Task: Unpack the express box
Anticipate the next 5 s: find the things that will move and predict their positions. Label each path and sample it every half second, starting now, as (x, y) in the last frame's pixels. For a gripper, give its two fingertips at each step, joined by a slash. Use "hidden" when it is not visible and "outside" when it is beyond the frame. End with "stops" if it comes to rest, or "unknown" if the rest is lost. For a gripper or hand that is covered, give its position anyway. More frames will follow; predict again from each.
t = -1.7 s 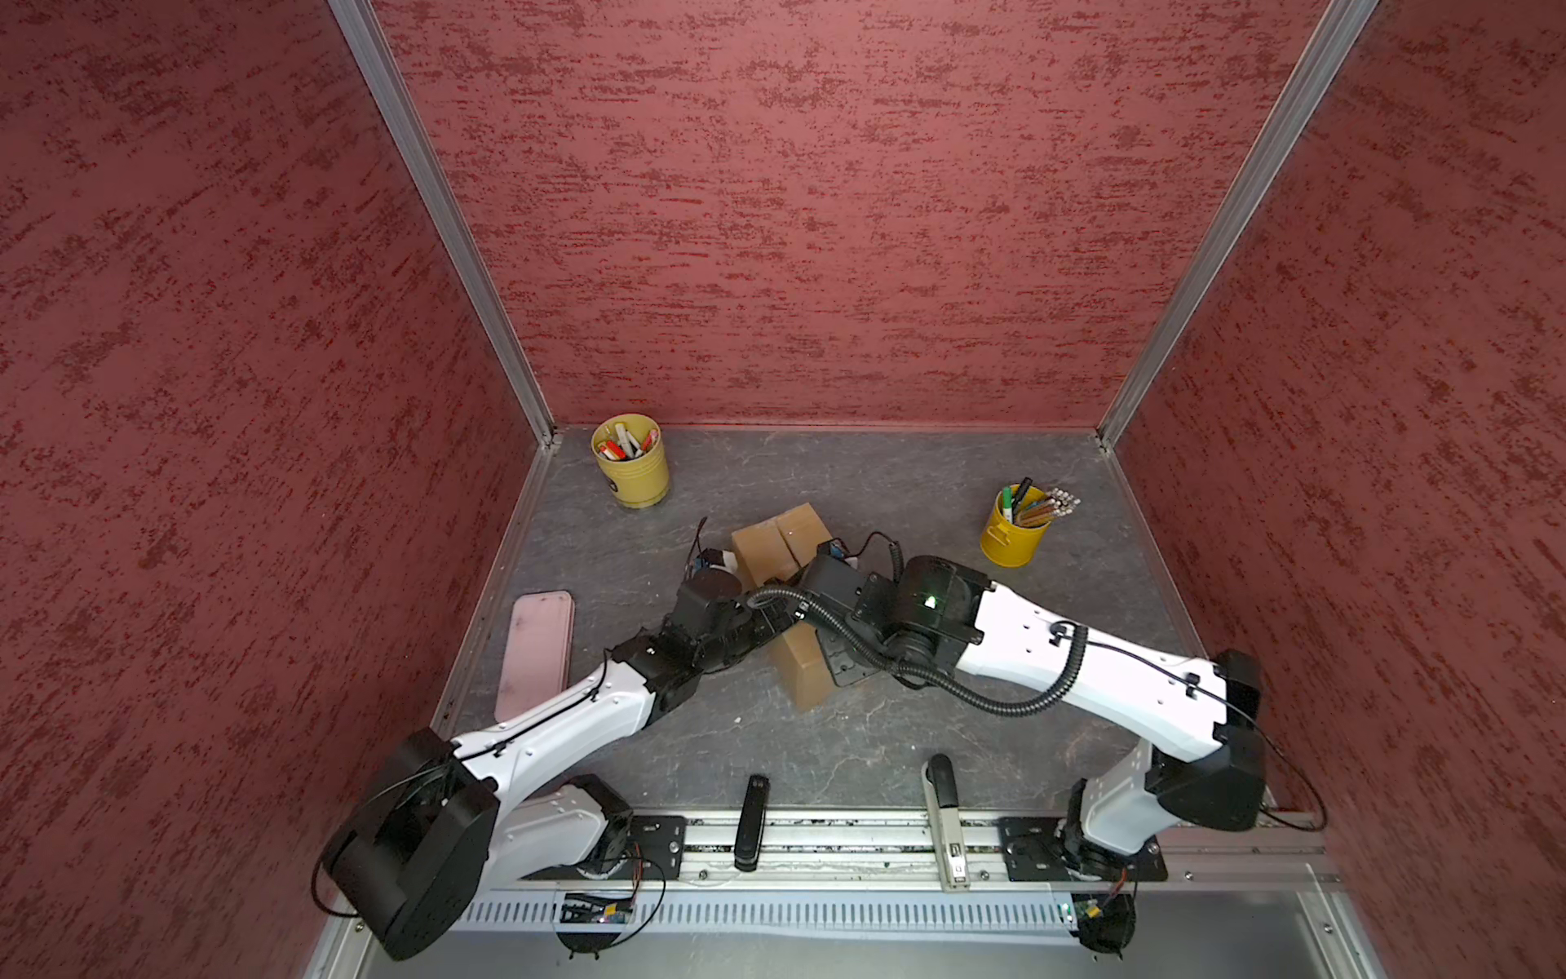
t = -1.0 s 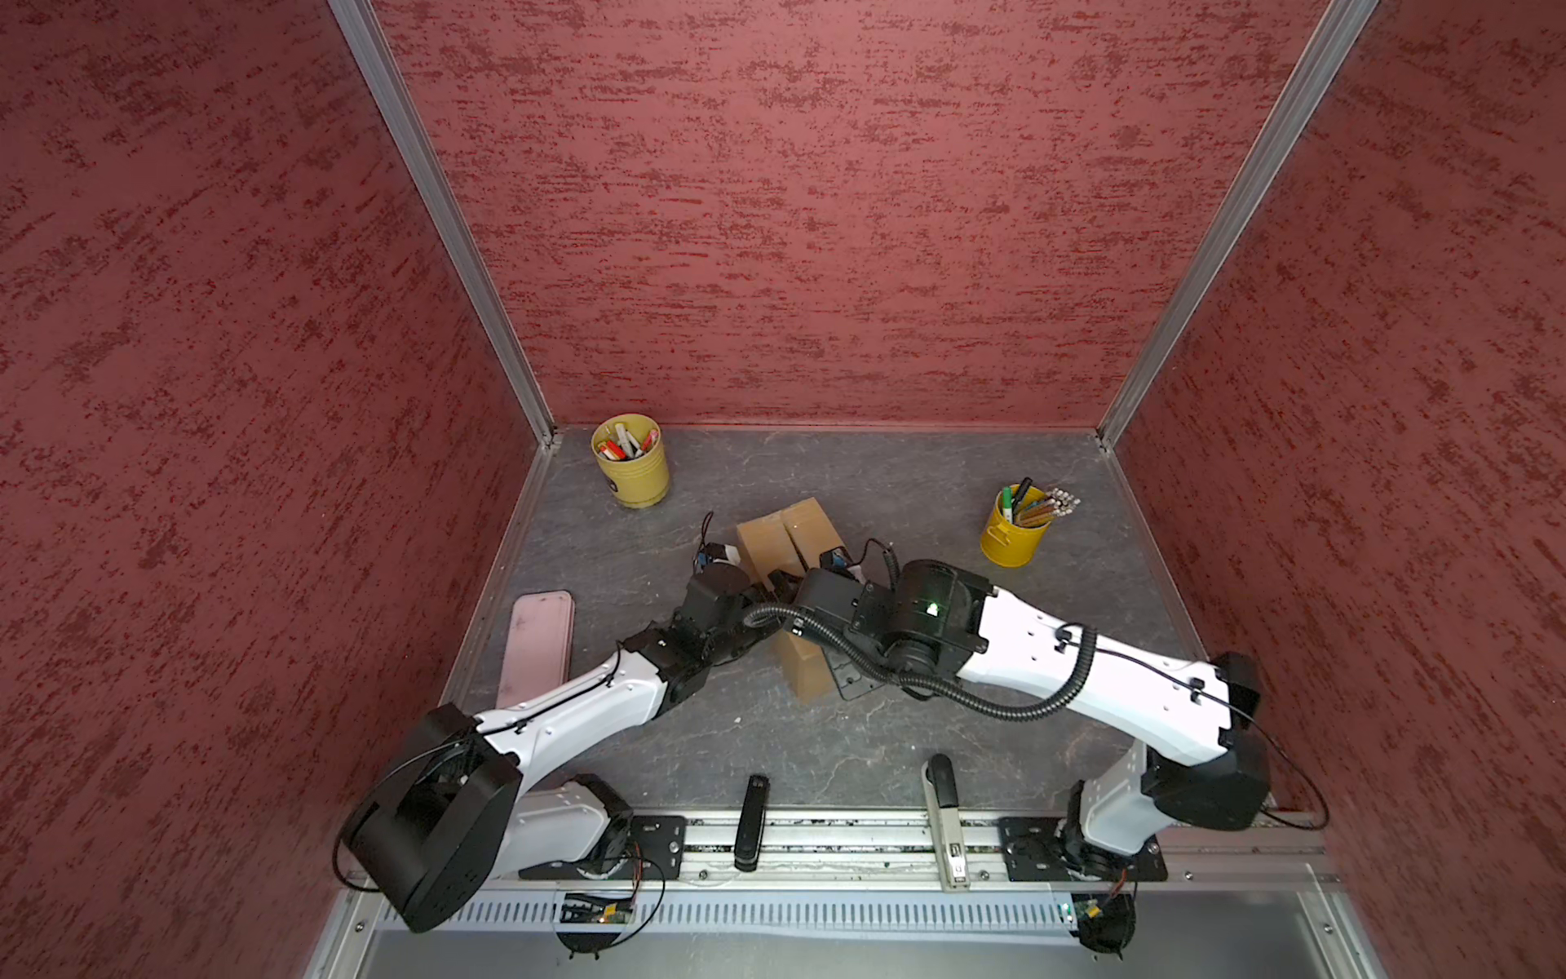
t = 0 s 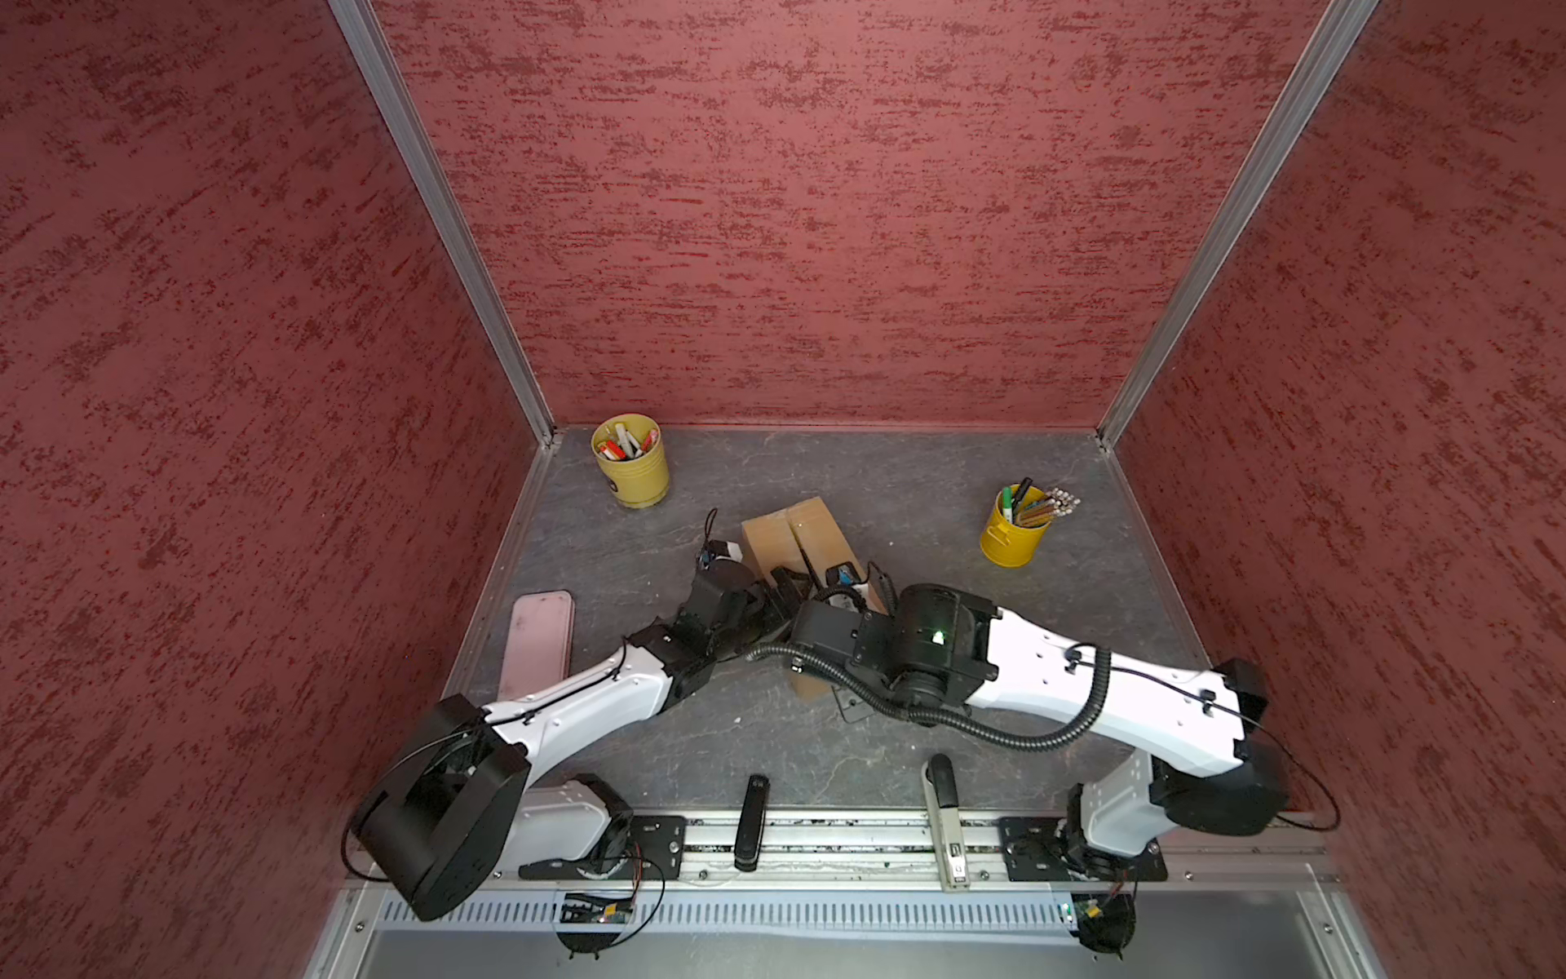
red and black utility knife: hidden hidden hidden hidden hidden hidden hidden hidden hidden (883, 553) (881, 521)
robot's left gripper: (767, 611)/(808, 581) (766, 610)/(806, 580) (764, 607)/(805, 577) (764, 607)/(805, 577) (762, 607)/(803, 577) (761, 607)/(802, 576) (761, 607)/(802, 576) (761, 606)/(802, 576) (761, 606)/(802, 576) (747, 602)/(789, 571) (733, 574)/(777, 544)
robot's right gripper: (858, 677)/(869, 672) (864, 691)/(876, 686) (878, 691)/(890, 687) (873, 676)/(884, 671) (868, 666)/(879, 660) (865, 669)/(876, 664) (872, 676)/(883, 671) (876, 688)/(887, 682) (884, 681)/(895, 675) (892, 598)/(903, 594) (889, 548)/(899, 546)

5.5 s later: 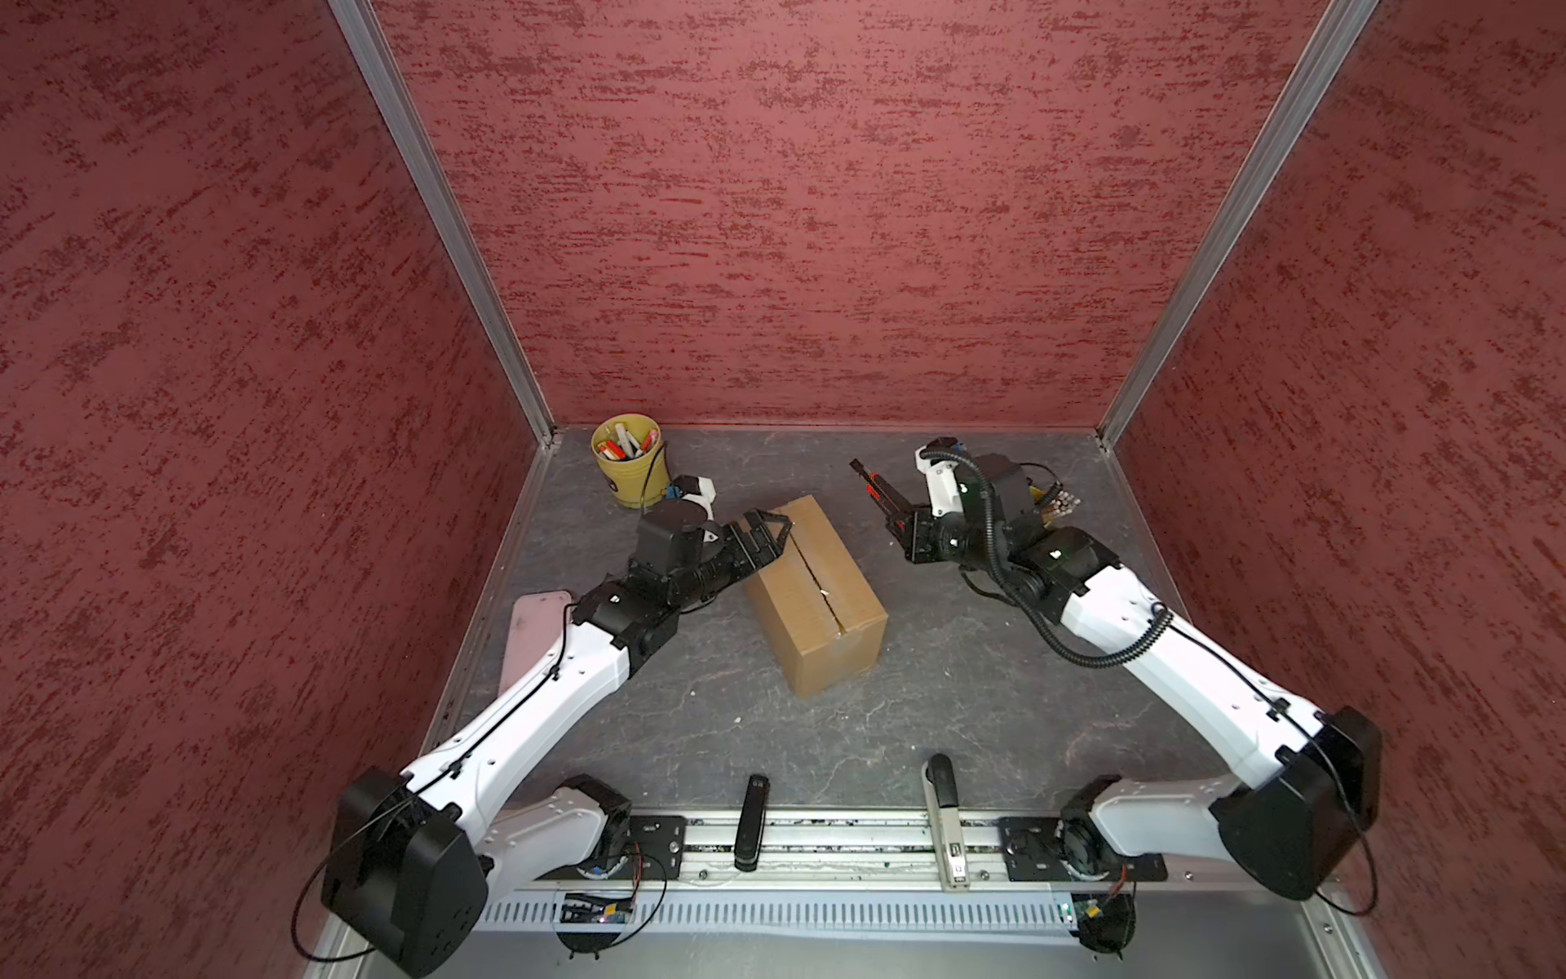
robot's left gripper: (745, 549)/(788, 523) (780, 529)/(822, 506) (813, 525)/(856, 505) (836, 526)/(880, 508) (868, 515)/(907, 496) (886, 487)/(912, 472) (895, 478)/(912, 468) (896, 477)/(907, 470) stops

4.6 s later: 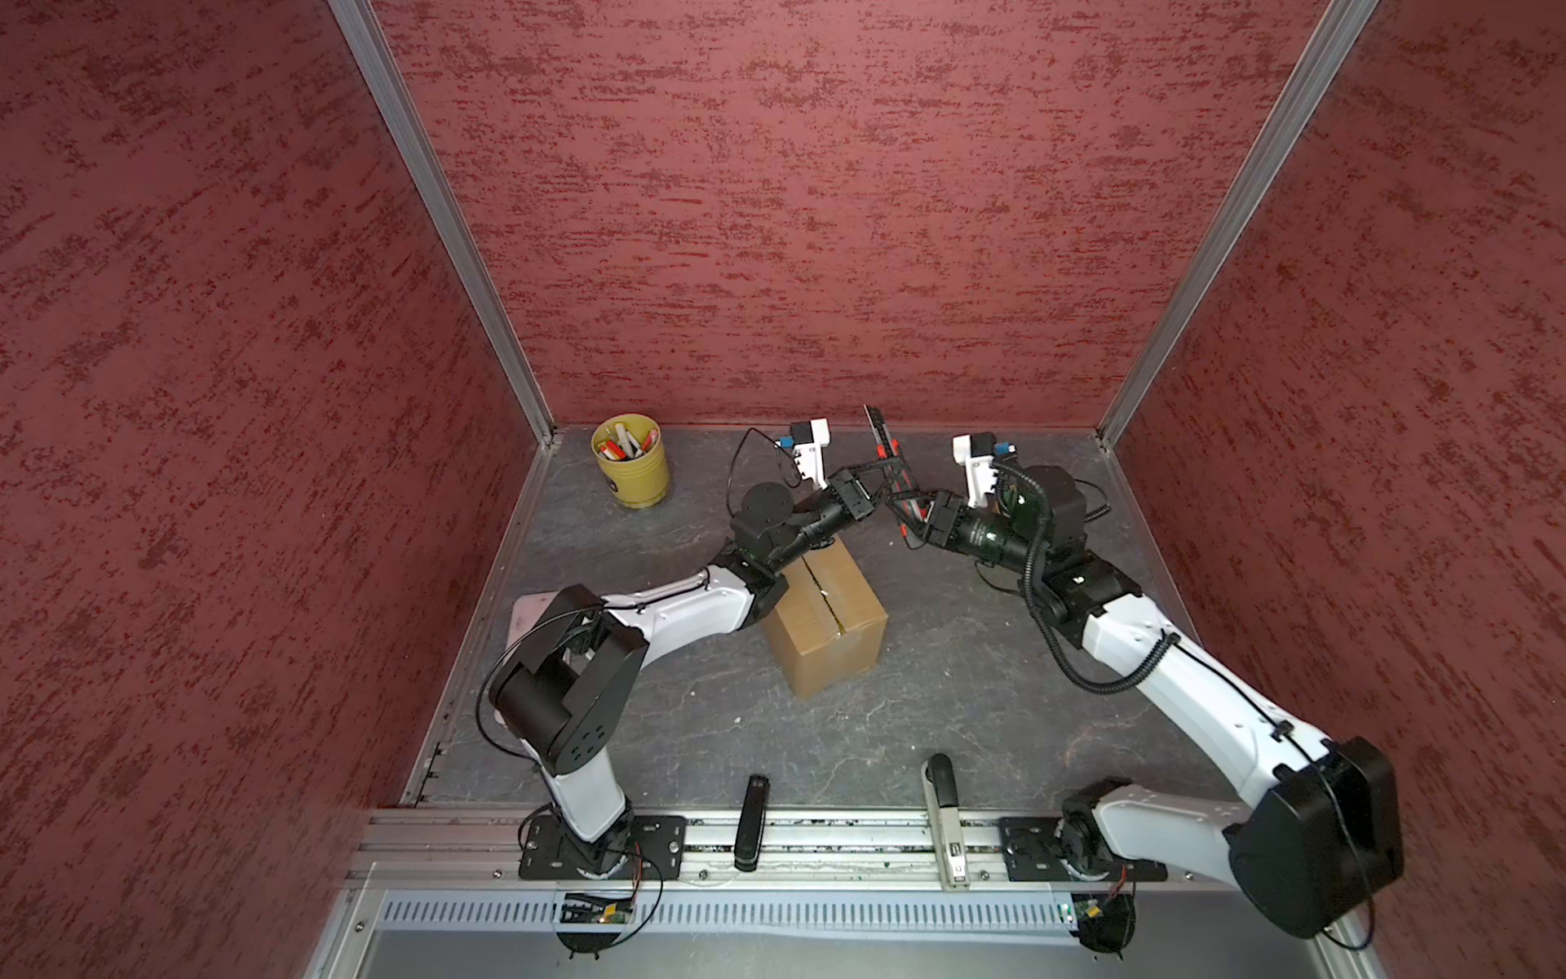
red and black utility knife: (891, 475) (886, 485) (869, 497) (870, 501) (871, 504) (871, 502) (873, 504) (874, 511) (877, 518) (886, 536) (901, 599)
robot's left gripper: (897, 463)/(899, 462) (889, 471)/(891, 470) (868, 488)/(871, 485) (870, 500)/(874, 497) (874, 494)/(878, 492) (875, 492)/(879, 489) (876, 494)/(879, 492) (878, 504)/(881, 501) (875, 519)/(882, 512) (855, 532)/(870, 521) (778, 555)/(821, 535)
robot's right gripper: (889, 497)/(900, 502) (894, 496)/(909, 502) (894, 483)/(923, 481) (872, 517)/(907, 507) (865, 526)/(898, 517) (861, 524)/(892, 515) (862, 526)/(889, 519) (868, 533)/(890, 528) (872, 544)/(894, 539) (881, 552)/(903, 547) (912, 609)/(936, 602)

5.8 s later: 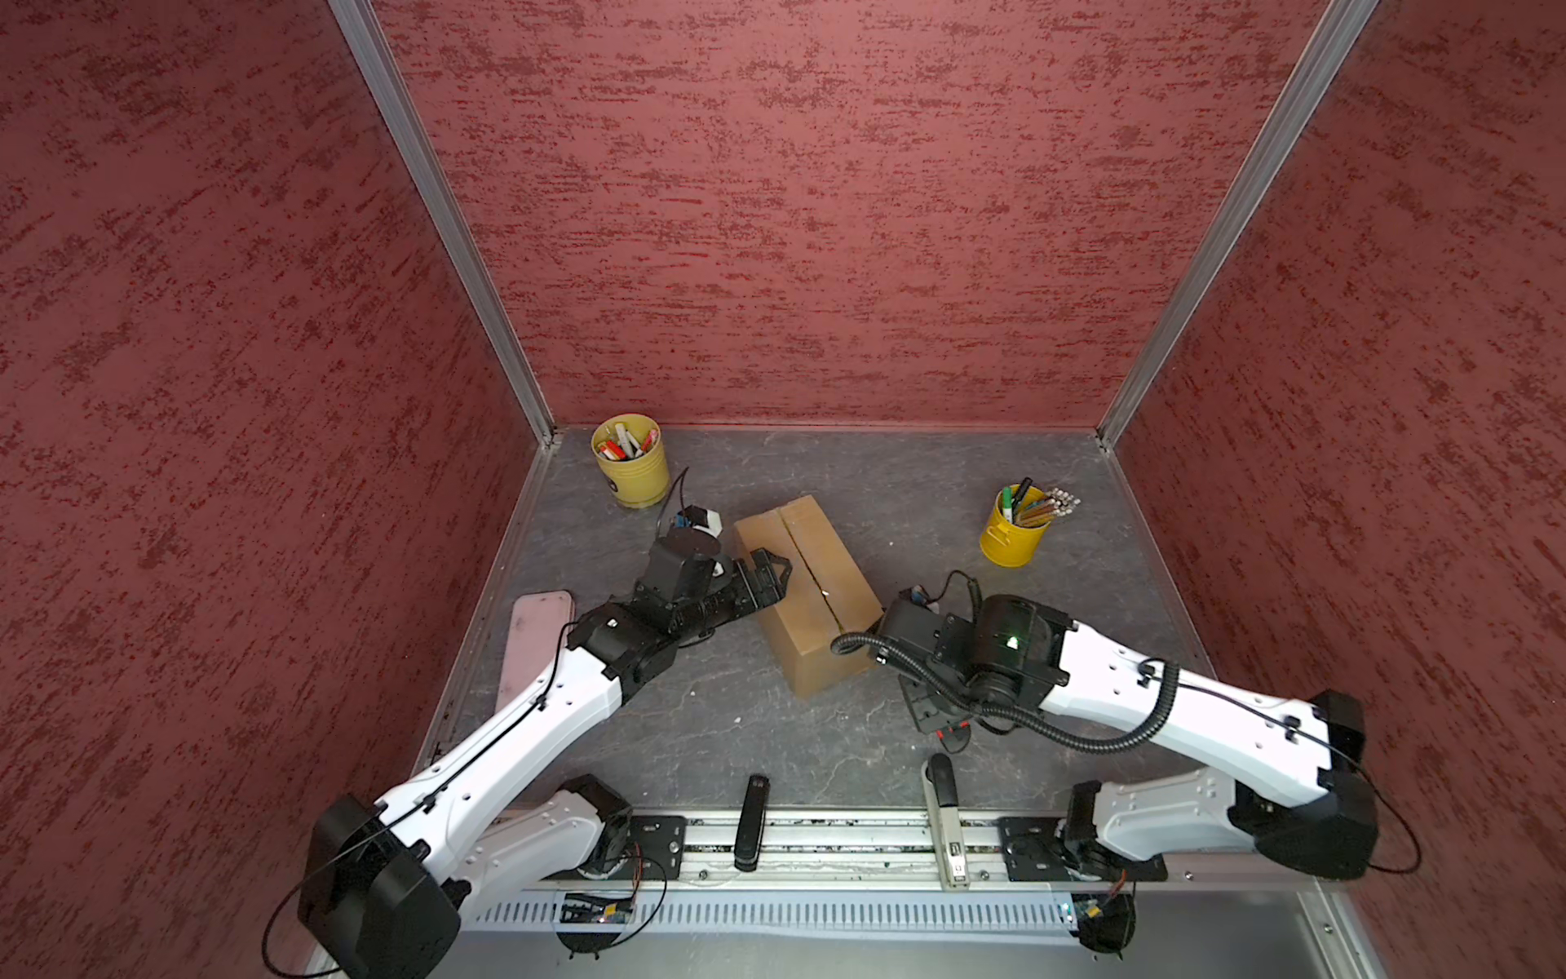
robot's left gripper: (739, 588)/(789, 566) (743, 589)/(794, 569) (751, 589)/(800, 568) (758, 590)/(807, 570) (759, 591)/(809, 572) (767, 595)/(818, 577) (777, 602)/(828, 586) (778, 605)/(829, 590) (779, 611)/(830, 597) stops
robot's right gripper: (920, 703)/(945, 693) (911, 713)/(937, 703) (906, 721)/(932, 712) (904, 724)/(930, 716) (902, 724)/(928, 716) (903, 724)/(928, 716) (899, 722)/(926, 713) (896, 722)/(922, 713) (890, 719)/(915, 710) stops

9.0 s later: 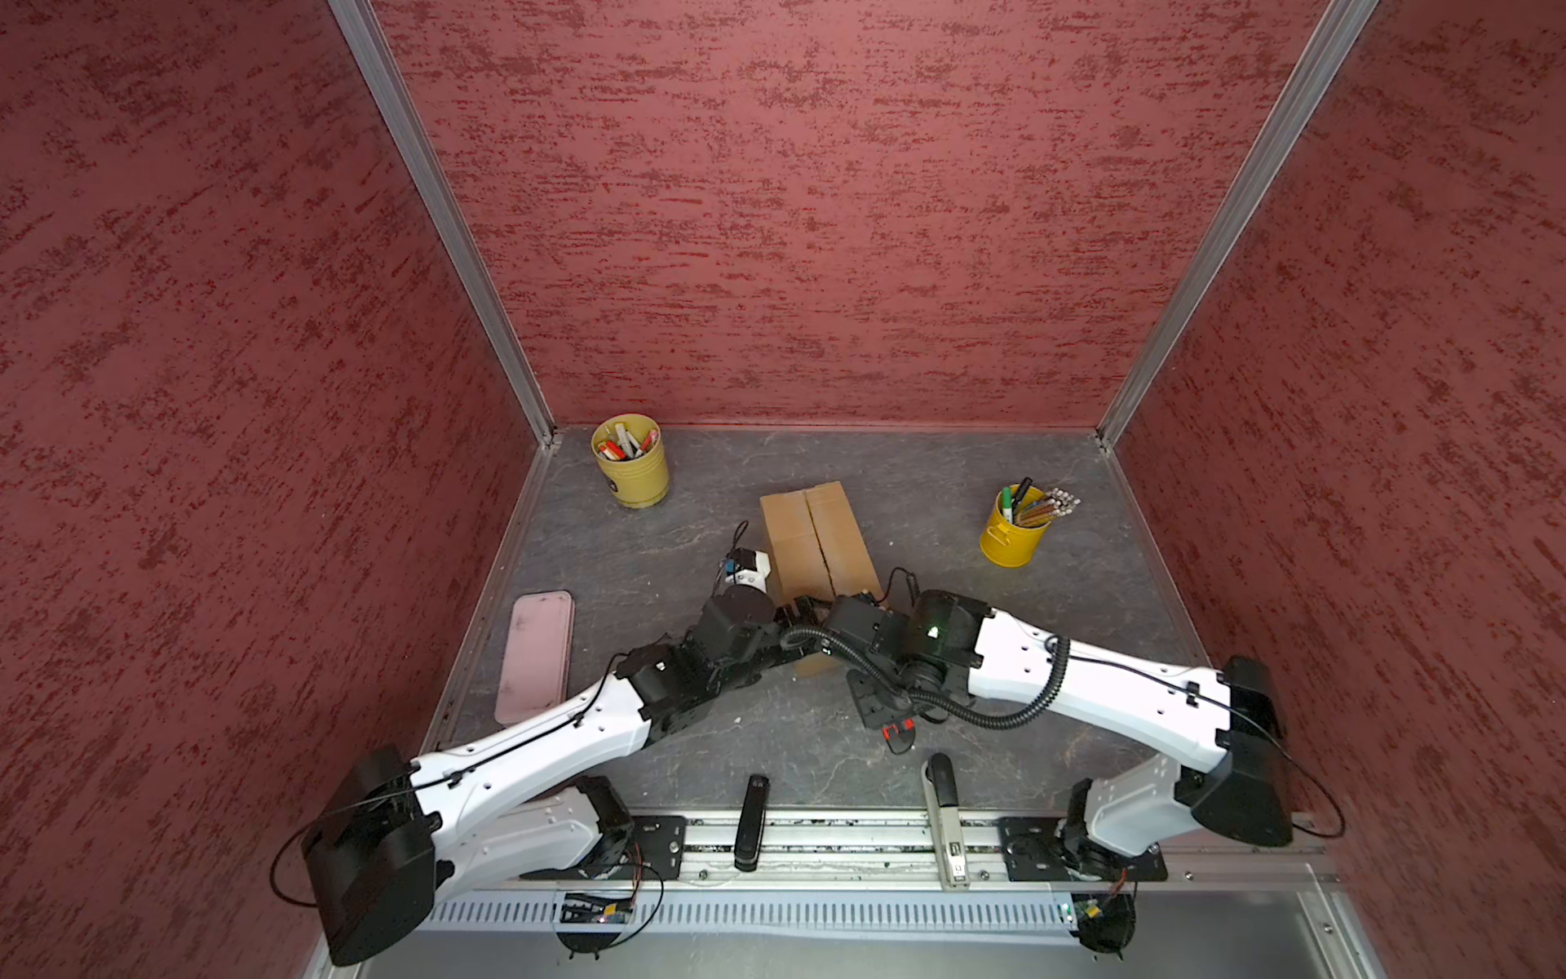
robot's left gripper: (792, 624)/(835, 609) (769, 622)/(807, 606) (761, 626)/(776, 618) (779, 635)/(792, 629) (783, 637)/(796, 631) (787, 637)/(801, 631) (790, 637)/(803, 631) (791, 637)/(805, 631) (792, 638)/(805, 632) (793, 637)/(806, 632) (779, 627)/(795, 620)

